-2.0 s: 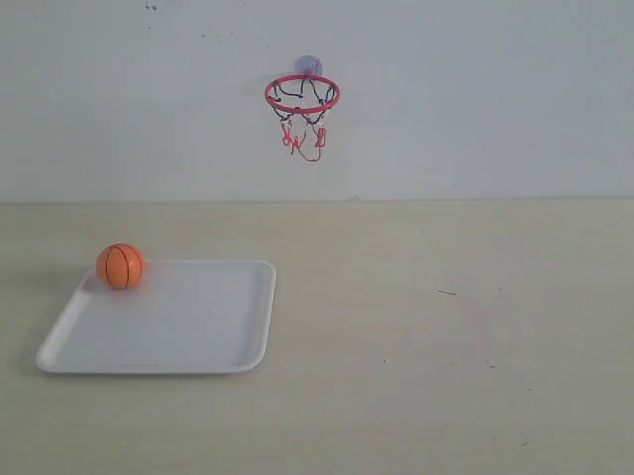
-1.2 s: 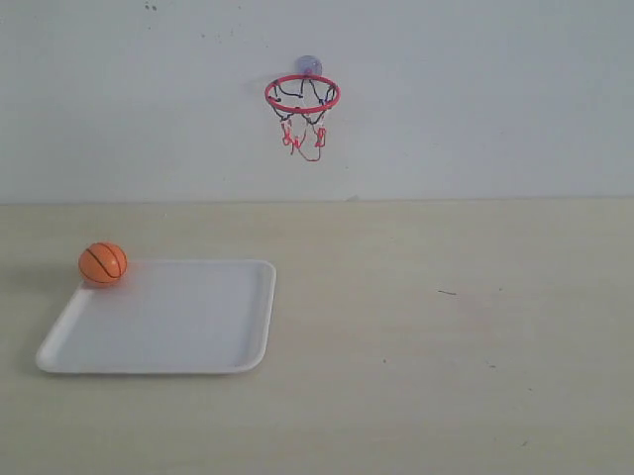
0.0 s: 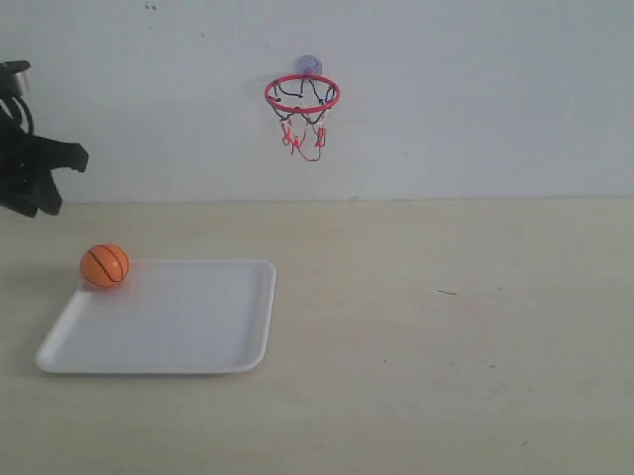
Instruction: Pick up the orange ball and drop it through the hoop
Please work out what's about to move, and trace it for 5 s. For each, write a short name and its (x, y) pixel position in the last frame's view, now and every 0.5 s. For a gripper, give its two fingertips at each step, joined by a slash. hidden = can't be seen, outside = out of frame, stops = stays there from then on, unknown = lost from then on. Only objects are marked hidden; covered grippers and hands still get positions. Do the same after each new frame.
small orange basketball: (104, 266) (104, 266) (104, 266) (112, 260) (136, 209) (202, 73) (251, 25) (283, 63) (303, 152) (263, 233) (236, 203)
robot's left gripper: outside/(1, 240) outside/(71, 270) (14, 299)/(90, 298) (48, 302)/(90, 301) (73, 242)/(112, 238) (138, 51)/(172, 38) (216, 73)/(244, 54) (232, 60)/(260, 42) (234, 61)/(275, 40) (209, 98)/(214, 96) (181, 113)/(183, 111)

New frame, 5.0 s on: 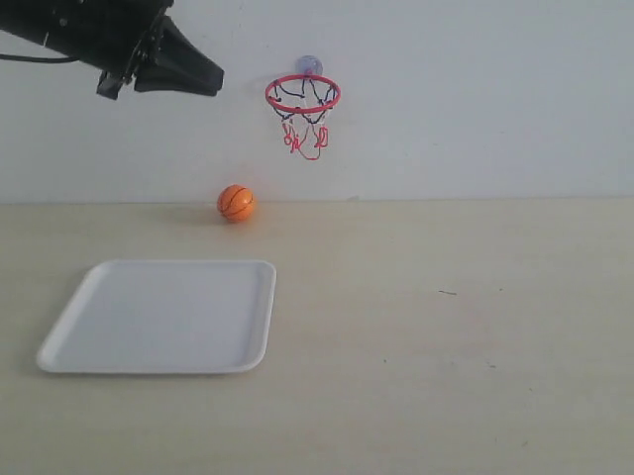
small orange basketball: (236, 203) (192, 221) (167, 223) (154, 223) (143, 219) (129, 208) (103, 211) (107, 211) (108, 212) (107, 213) (120, 207)
robot's left gripper: (181, 113)/(183, 111) (117, 326)/(120, 324) outside outside outside outside outside outside outside stops

